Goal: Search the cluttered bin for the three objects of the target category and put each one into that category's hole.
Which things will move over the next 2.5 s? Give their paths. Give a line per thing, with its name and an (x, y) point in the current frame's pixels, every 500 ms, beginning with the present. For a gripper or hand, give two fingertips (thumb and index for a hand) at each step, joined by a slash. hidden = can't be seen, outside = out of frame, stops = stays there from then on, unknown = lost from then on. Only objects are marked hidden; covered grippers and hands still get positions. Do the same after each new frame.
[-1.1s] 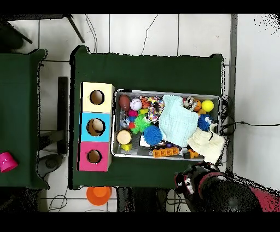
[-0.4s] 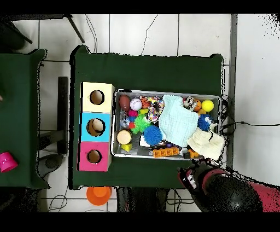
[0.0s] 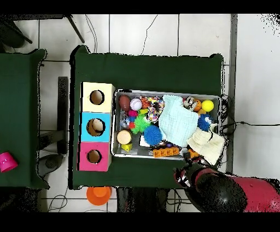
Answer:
human hand: outside outside (0, 157)/(13, 163) (0, 163)/(7, 170) outside outside
gripper: (180, 167)/(187, 160) (174, 168)/(179, 160) (168, 158)/(174, 151) (159, 155)/(165, 148) (154, 152)/(159, 145) (152, 145)/(158, 138)

